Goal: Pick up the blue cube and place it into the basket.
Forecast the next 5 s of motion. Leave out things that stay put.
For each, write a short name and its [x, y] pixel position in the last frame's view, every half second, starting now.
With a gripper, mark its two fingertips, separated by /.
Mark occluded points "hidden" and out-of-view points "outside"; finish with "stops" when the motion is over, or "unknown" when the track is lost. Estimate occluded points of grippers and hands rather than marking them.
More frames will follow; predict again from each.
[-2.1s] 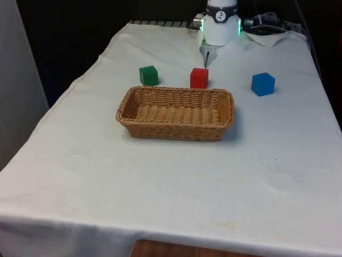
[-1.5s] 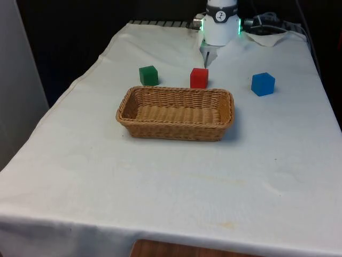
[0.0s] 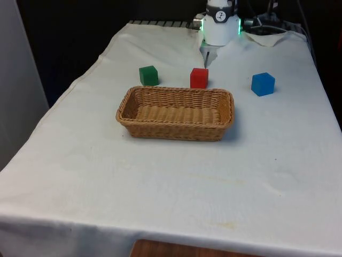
black two-finger gripper: [232, 15]/[269, 14] [236, 24]/[272, 23] [238, 33]/[272, 33] [240, 44]/[273, 43] [245, 55]/[276, 52] [251, 66]/[280, 62] [253, 75]/[281, 69] [249, 81]/[277, 74] [250, 84]/[276, 78] [251, 88]/[275, 81] [254, 88]/[271, 81]

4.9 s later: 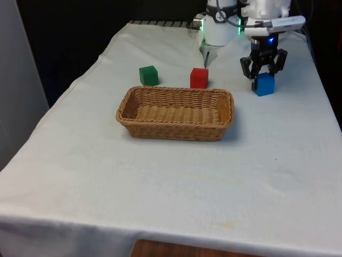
blue cube: [263, 84] [263, 78] [261, 72] [257, 67] [249, 59] [240, 52] [228, 53] [209, 57] [192, 65] [176, 79] [166, 93]
black two-finger gripper: [254, 89]/[271, 82] [253, 83]/[271, 77] [251, 77]/[270, 71] [246, 71]/[267, 67] [238, 63]/[260, 60] [228, 57]/[251, 54] [215, 57]/[239, 55] [197, 61]/[221, 60] [180, 69]/[204, 69] [164, 82]/[187, 83] [155, 95]/[178, 97]

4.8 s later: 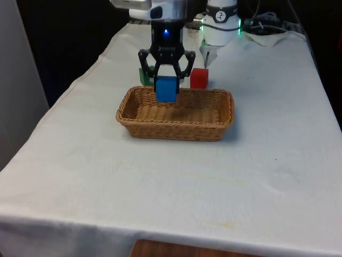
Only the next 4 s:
blue cube: [166, 89] [167, 99] [168, 109] stops
black two-finger gripper: [155, 92]/[177, 93] [154, 100]/[178, 102] [153, 109]/[179, 111] [149, 108]/[183, 110] [149, 105]/[184, 107] [147, 93]/[184, 94] [145, 78]/[184, 79] [144, 71]/[183, 71] [143, 62]/[183, 60]

